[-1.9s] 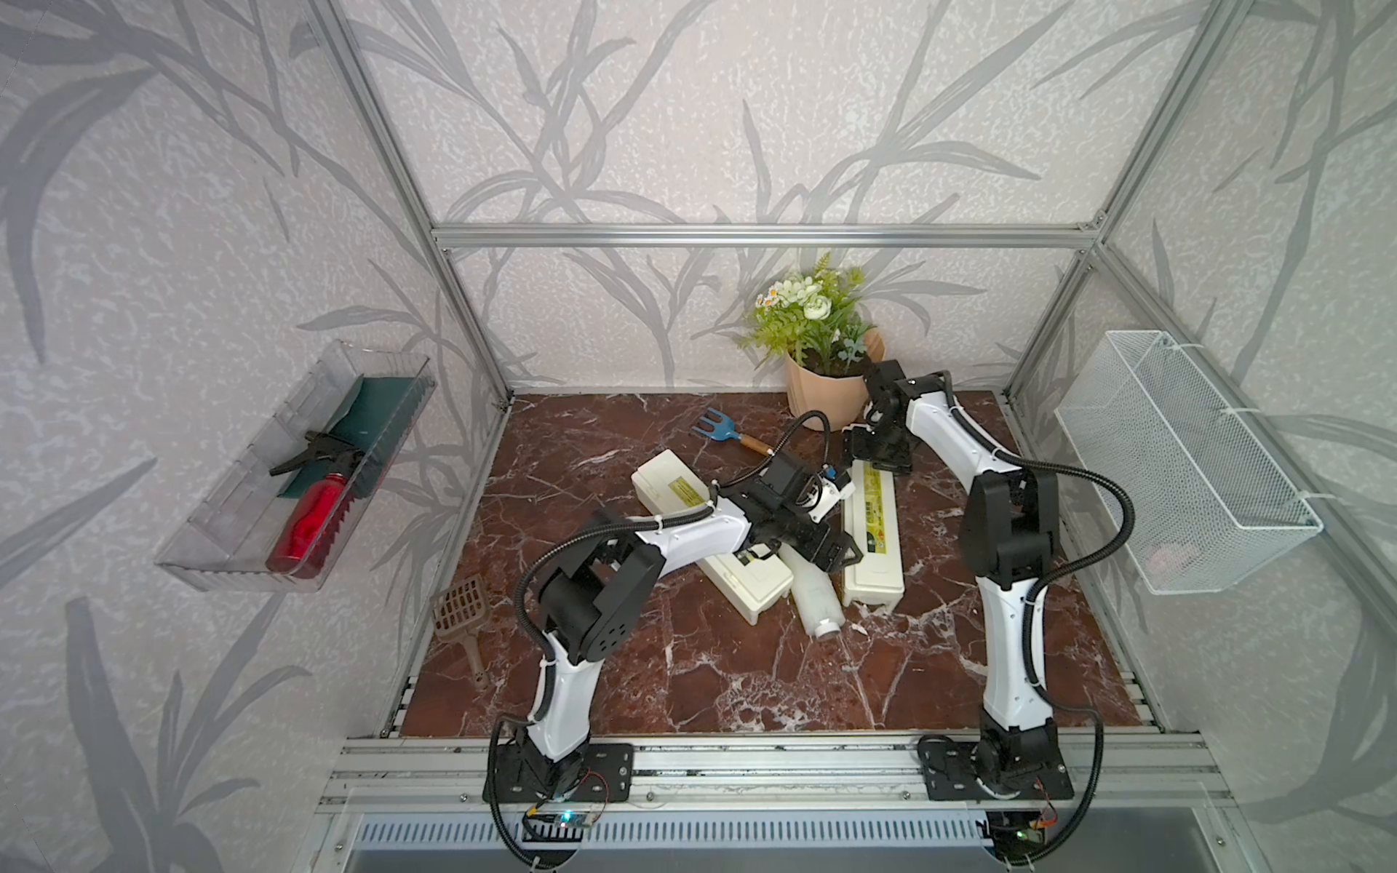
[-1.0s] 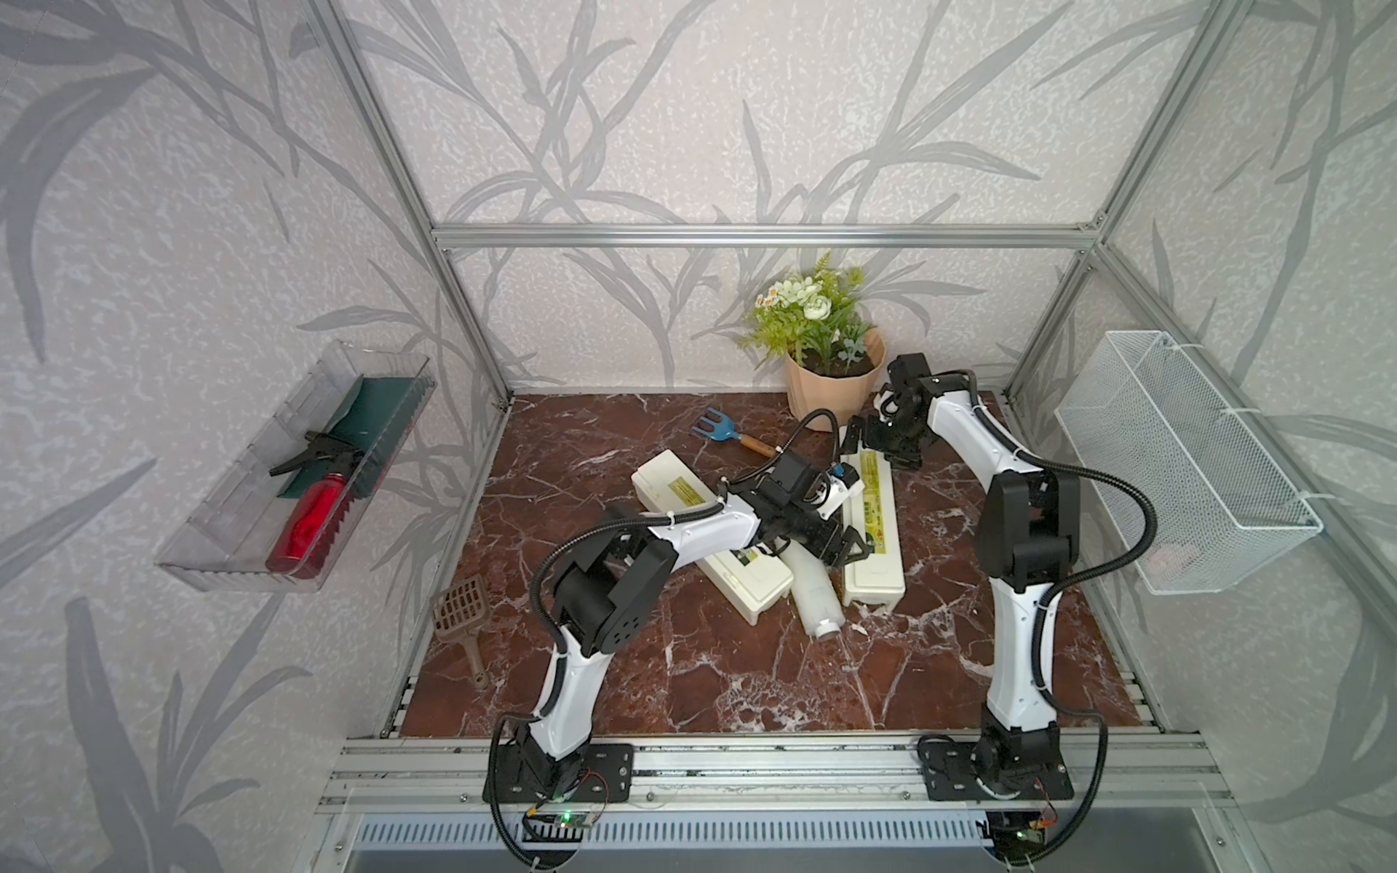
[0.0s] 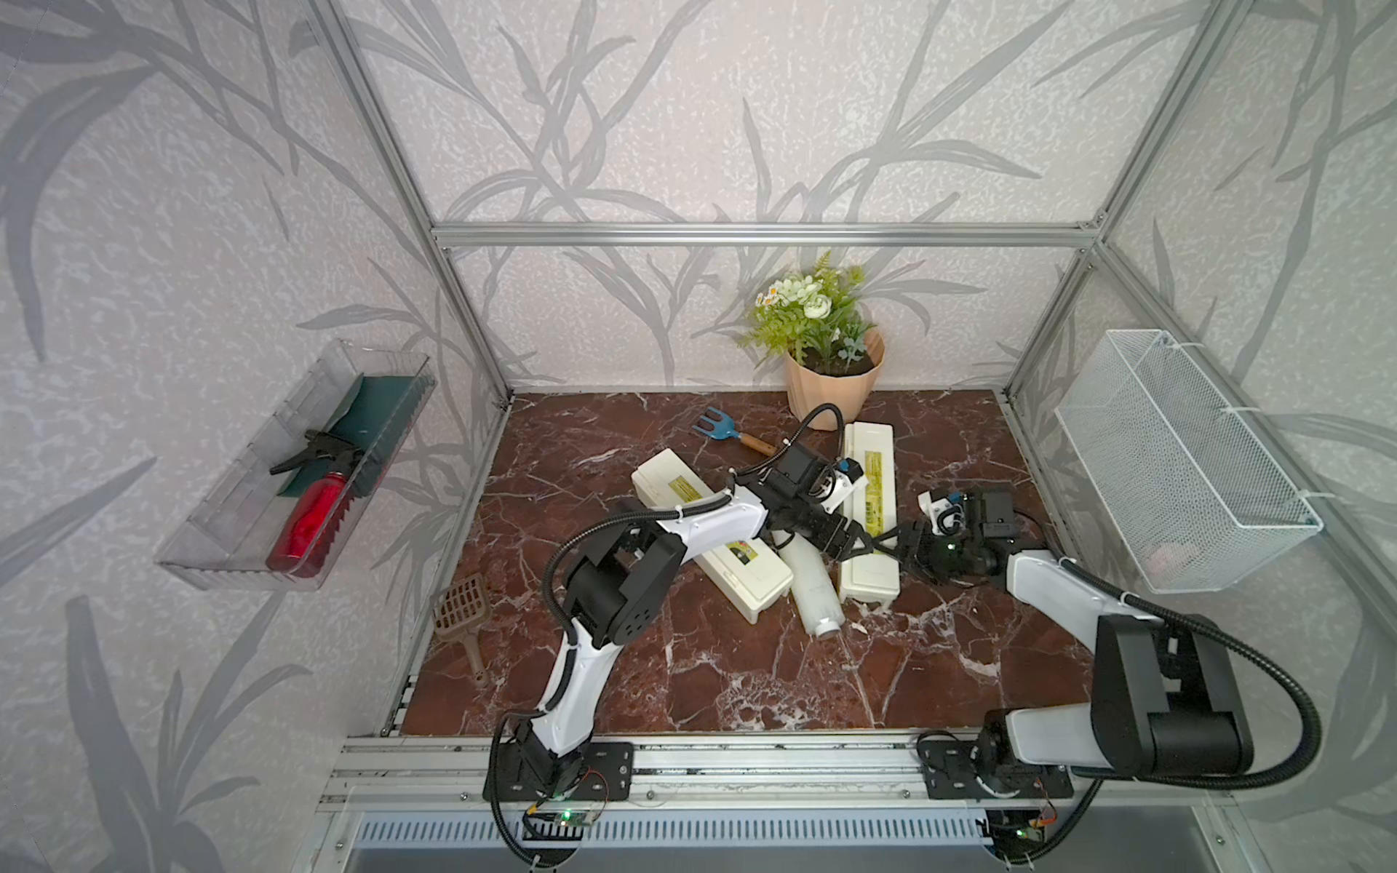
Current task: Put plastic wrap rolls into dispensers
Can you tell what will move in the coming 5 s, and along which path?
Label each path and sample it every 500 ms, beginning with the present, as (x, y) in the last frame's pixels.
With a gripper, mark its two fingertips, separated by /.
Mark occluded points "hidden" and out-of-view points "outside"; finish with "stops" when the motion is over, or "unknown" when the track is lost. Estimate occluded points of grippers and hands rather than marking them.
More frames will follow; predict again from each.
robot's left gripper: (842, 531)/(870, 552) (838, 529)/(868, 546) (834, 503)/(867, 519) (830, 446)/(864, 453) (839, 457)/(868, 454) (837, 453)/(858, 447) (841, 470)/(862, 461) (843, 492)/(884, 491) (834, 470)/(883, 474) (834, 490)/(881, 494) (843, 495)/(891, 501)
robot's right gripper: (872, 546)/(888, 560) (870, 547)/(889, 564) (877, 479)/(900, 502) (867, 454)/(883, 476) (863, 444)/(877, 461) (859, 439)/(873, 452) (861, 440)/(875, 450) (863, 450)/(889, 465) (919, 482)/(948, 506) (912, 502)/(934, 521) (889, 534)/(906, 548)

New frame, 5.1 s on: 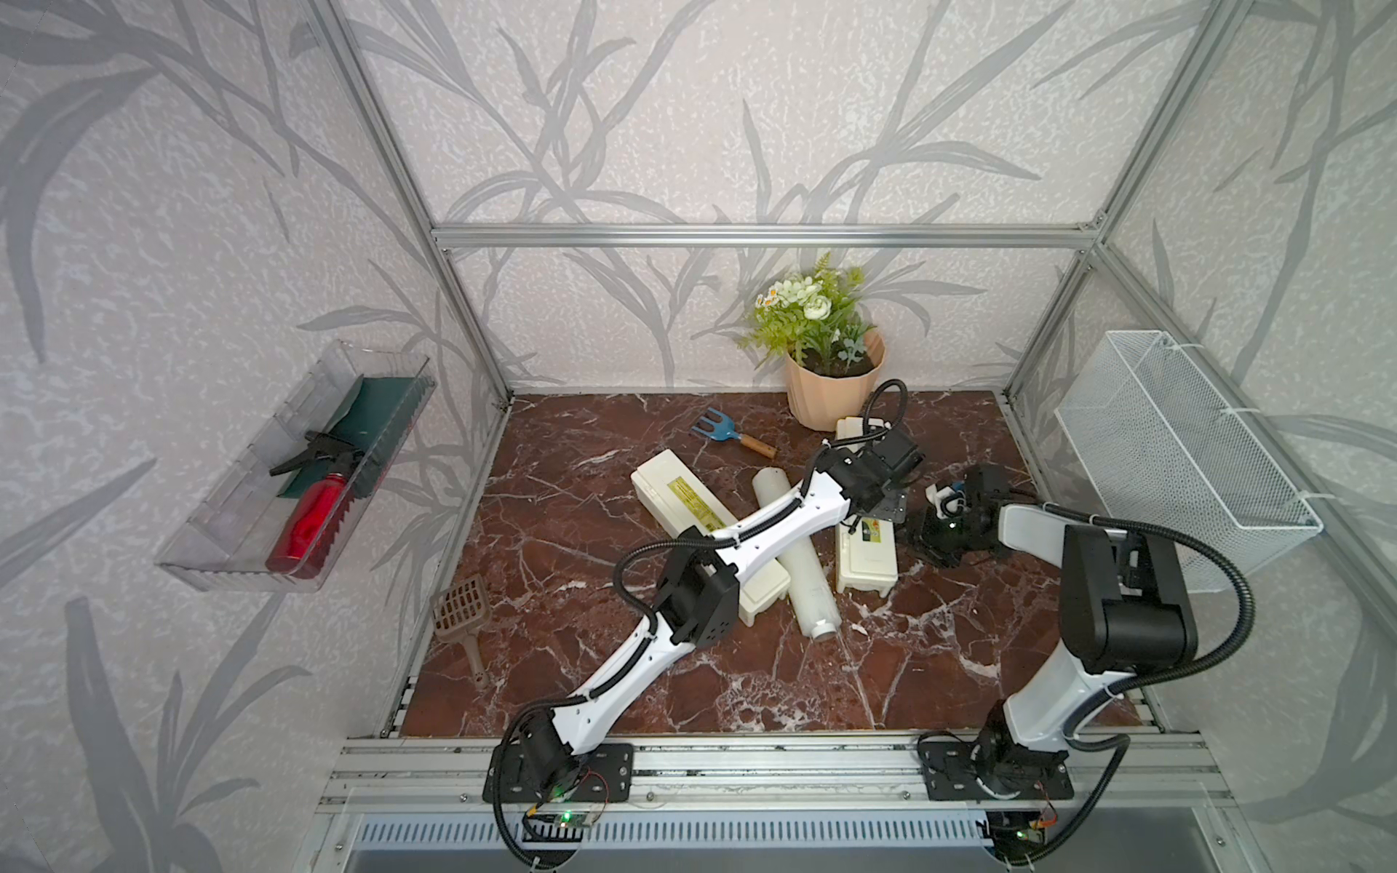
robot's left gripper: (843, 495)/(892, 502) (845, 496)/(892, 504) (842, 495)/(885, 505) (843, 494)/(882, 504) (844, 489)/(883, 495) (846, 490)/(885, 492) (848, 487)/(886, 487) (830, 475)/(881, 474) (786, 438)/(835, 443) (764, 451)/(810, 456) (723, 461)/(770, 464)
robot's right gripper: (888, 536)/(905, 550) (878, 536)/(895, 548) (876, 534)/(893, 547) (875, 530)/(896, 545) (885, 514)/(898, 523) (883, 488)/(889, 493) (880, 477)/(884, 481) (866, 467)/(869, 471) (844, 454)/(847, 457) (862, 455)/(875, 461) (850, 467)/(866, 473)

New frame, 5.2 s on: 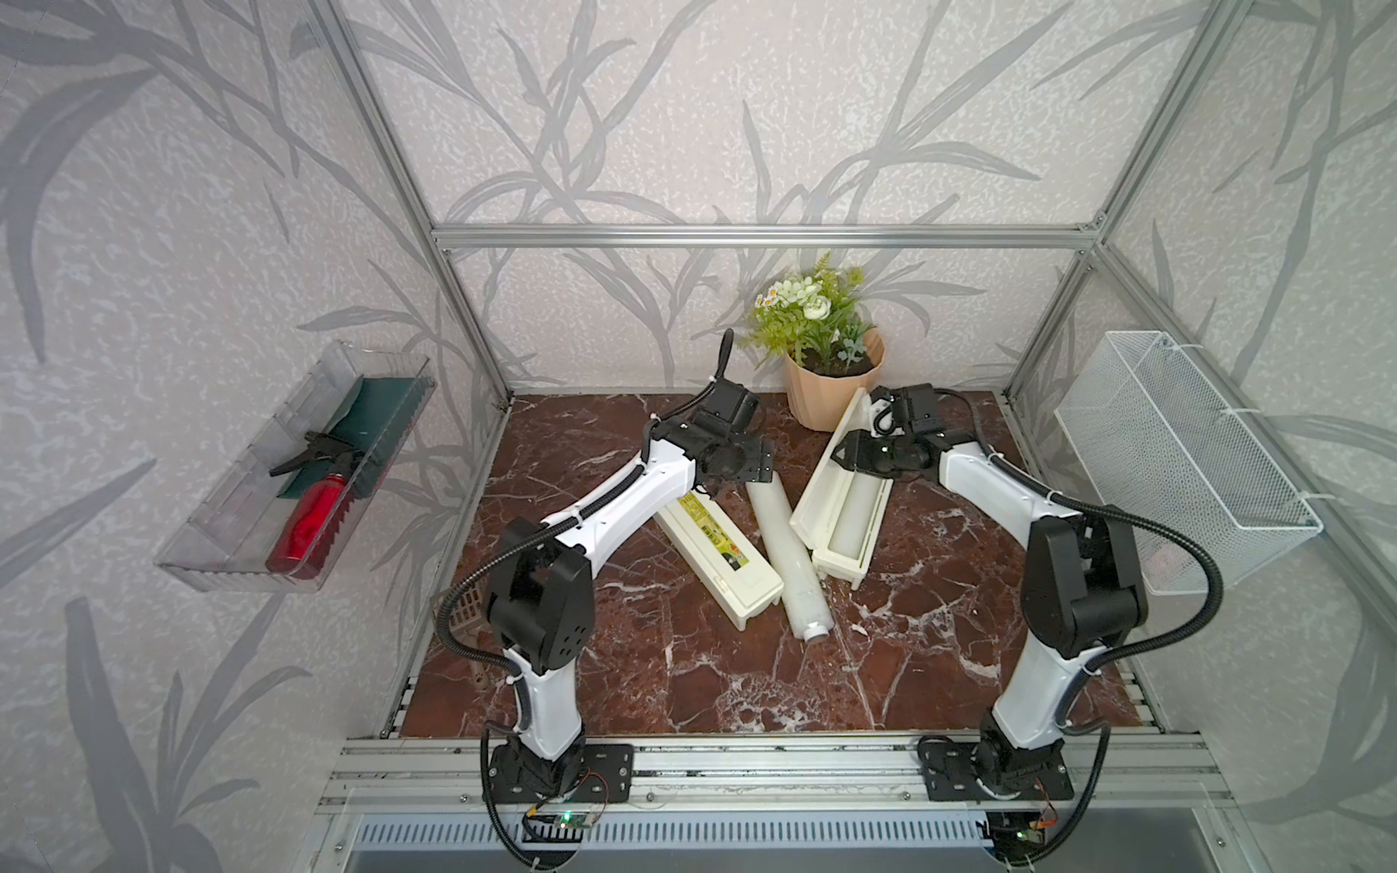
cream plastic wrap dispenser with yellow label: (849, 489) (840, 500) (840, 500) (870, 498) (890, 493) stops
robot's left gripper: (718, 459)/(766, 462) (698, 470)/(746, 473) (658, 479)/(709, 477) (637, 493)/(687, 484) (631, 510)/(681, 492) (583, 489)/(632, 462) (561, 488)/(610, 459) (548, 488)/(597, 459) (549, 490)/(596, 461) (552, 491)/(599, 462) (551, 465)/(600, 445)
robot's right gripper: (830, 453)/(848, 458) (863, 476)/(892, 482) (870, 495)/(897, 502) (908, 490)/(924, 494) (926, 477)/(957, 478) (809, 447)/(855, 429) (668, 505)/(707, 479) (634, 501)/(674, 474) (649, 509)/(690, 481) (652, 512)/(692, 489) (652, 499)/(686, 472)

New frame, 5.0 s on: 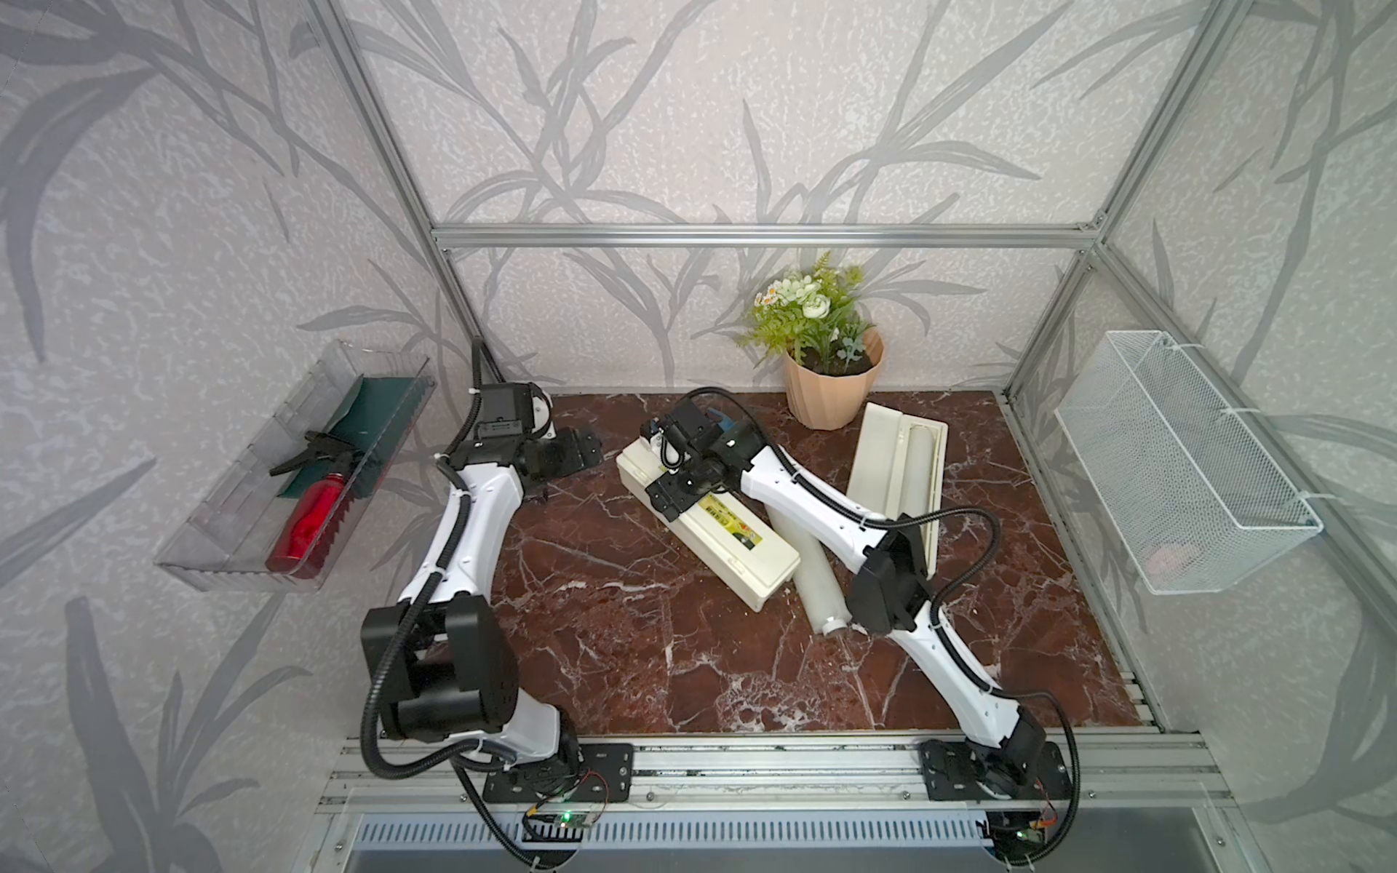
cream plastic wrap dispenser with yellow label: (707, 519) (777, 421) (808, 457) (819, 471) (821, 471) (823, 471) (823, 477) (818, 480) stops
robot's left gripper: (551, 465)/(600, 445) (599, 409)/(642, 428) (672, 419)/(697, 463) (720, 442)/(733, 495) (738, 450)/(748, 503) (748, 447)/(756, 495) stops
robot's right gripper: (652, 499)/(686, 472) (717, 410)/(745, 374) (756, 472)/(763, 430) (775, 495)/(773, 445) (779, 502)/(773, 452) (777, 500)/(772, 443) (760, 492)/(755, 441) (762, 492)/(755, 444) (764, 494)/(755, 446) (770, 501)/(774, 440) (760, 489)/(771, 431)

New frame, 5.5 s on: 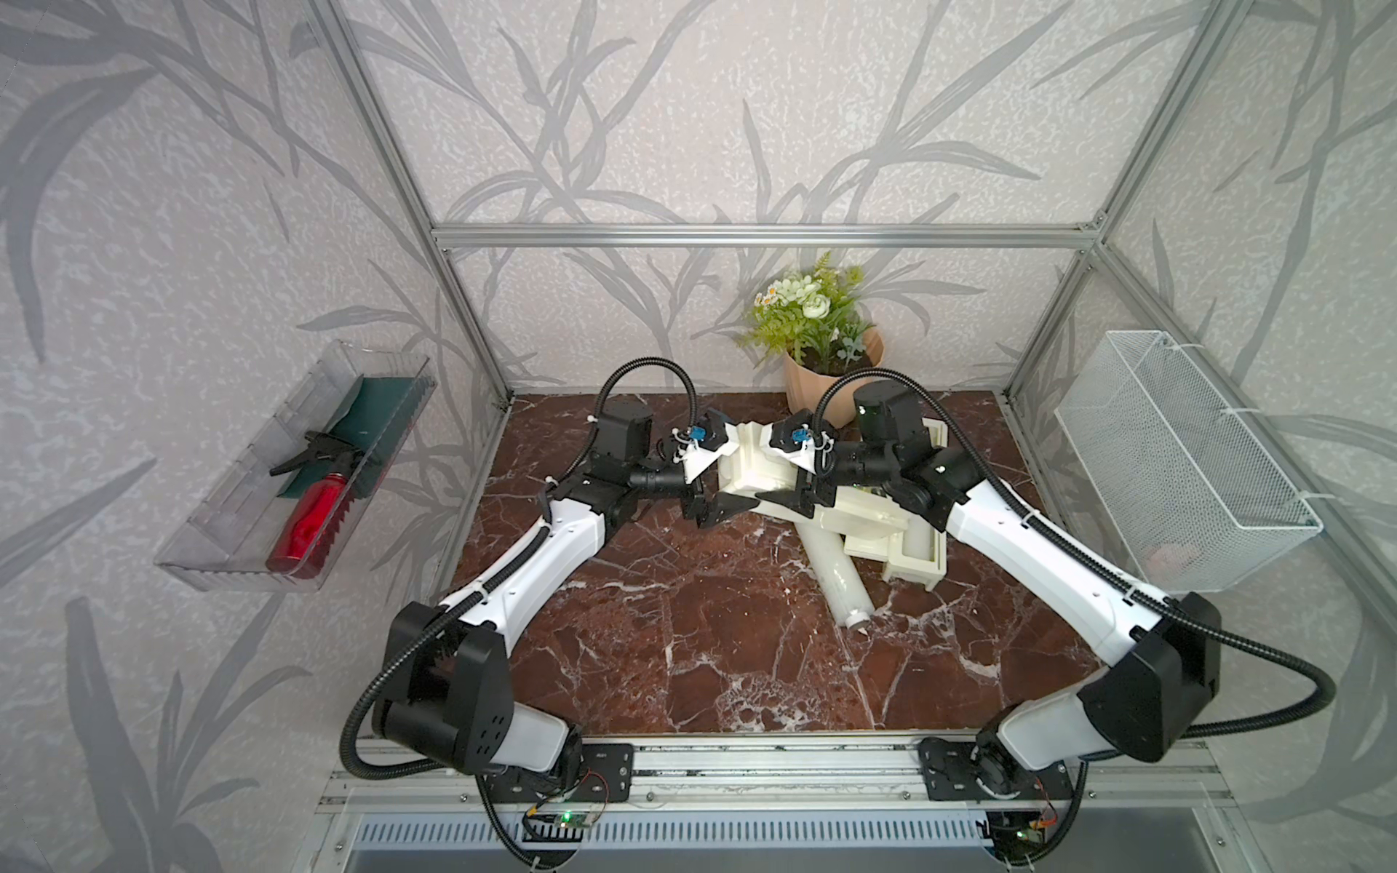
cream plastic wrap dispenser with yellow label: (810, 485) (806, 483) (803, 481) (802, 479) (802, 476) (803, 474) (793, 472) (780, 470) (771, 470) stops
white plastic wrap roll: (823, 543) (807, 548) (790, 553) (768, 559) (741, 566) (715, 573) (699, 576) (686, 579) (676, 582) (669, 584) (661, 587)
robot's right gripper: (757, 489)/(769, 432) (763, 481)/(767, 428) (768, 478)/(767, 429) (767, 475)/(768, 423) (767, 472)/(767, 419) (761, 480)/(778, 422) (761, 471)/(775, 409) (766, 468)/(770, 412) (787, 423)/(801, 369) (760, 504)/(780, 448) (752, 472)/(771, 440)

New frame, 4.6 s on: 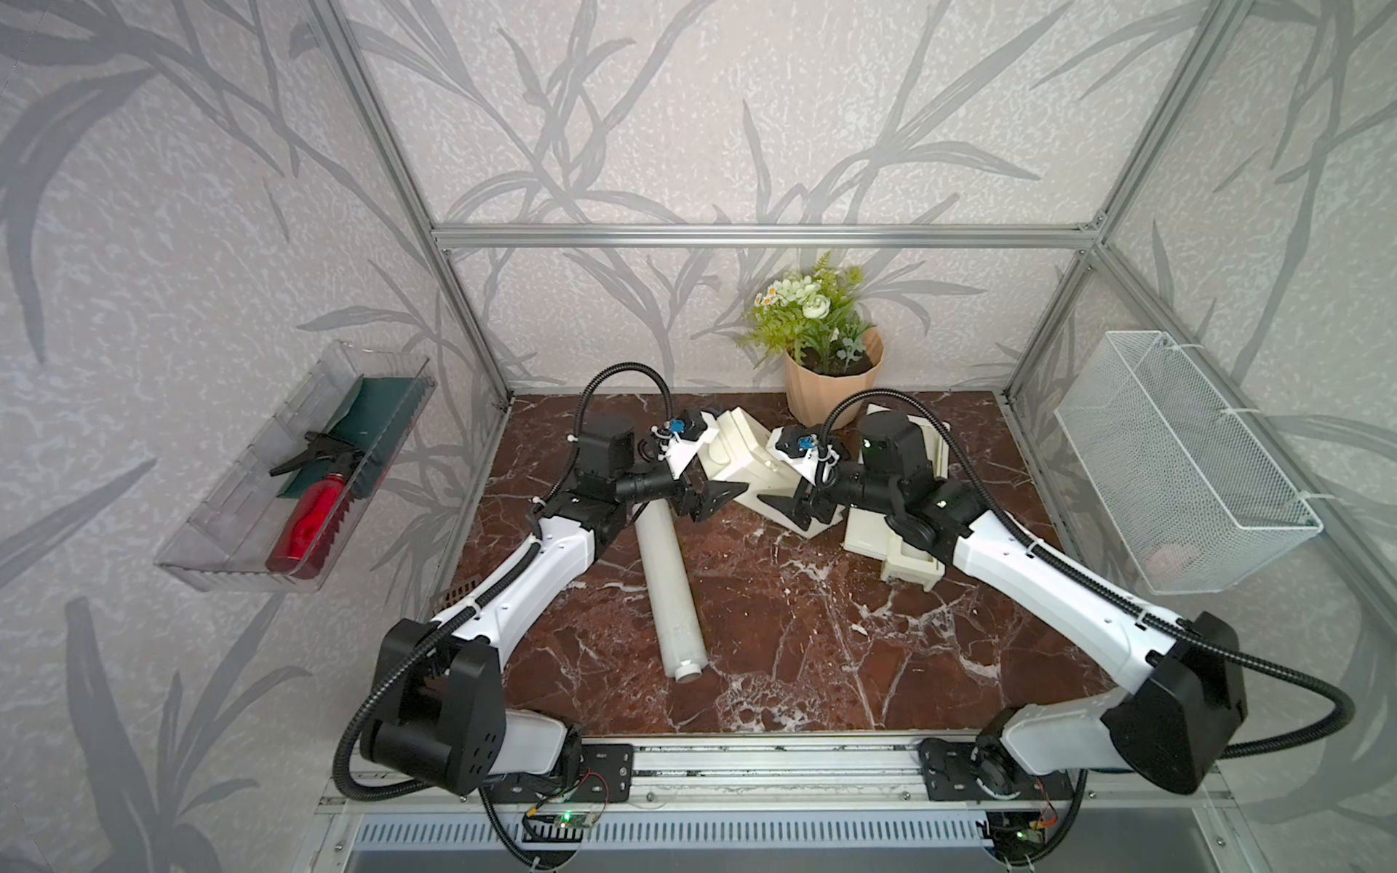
cream plastic wrap dispenser with yellow label: (766, 471) (765, 468) (759, 462) (757, 461) (759, 460) (765, 460) (769, 468) (767, 472) (755, 465) (729, 456) (731, 447)
white plastic wrap roll: (668, 585) (659, 588) (648, 590) (637, 595) (626, 598) (614, 601) (606, 603) stops
robot's left gripper: (724, 444)/(746, 485) (726, 442)/(749, 481) (720, 441)/(745, 480) (715, 442)/(739, 482) (712, 442)/(737, 484) (715, 446)/(737, 492) (732, 461)/(747, 511) (727, 461)/(745, 508) (696, 463)/(721, 505) (667, 465)/(697, 504) (674, 463)/(701, 501)
robot's right gripper: (758, 495)/(782, 443) (752, 469)/(769, 442) (750, 465)/(769, 440) (749, 467)/(764, 448) (753, 465)/(766, 446) (761, 462)/(772, 447) (751, 466)/(780, 429) (758, 464)/(776, 442) (739, 418)/(747, 409) (721, 399)/(727, 392) (743, 384)/(750, 378)

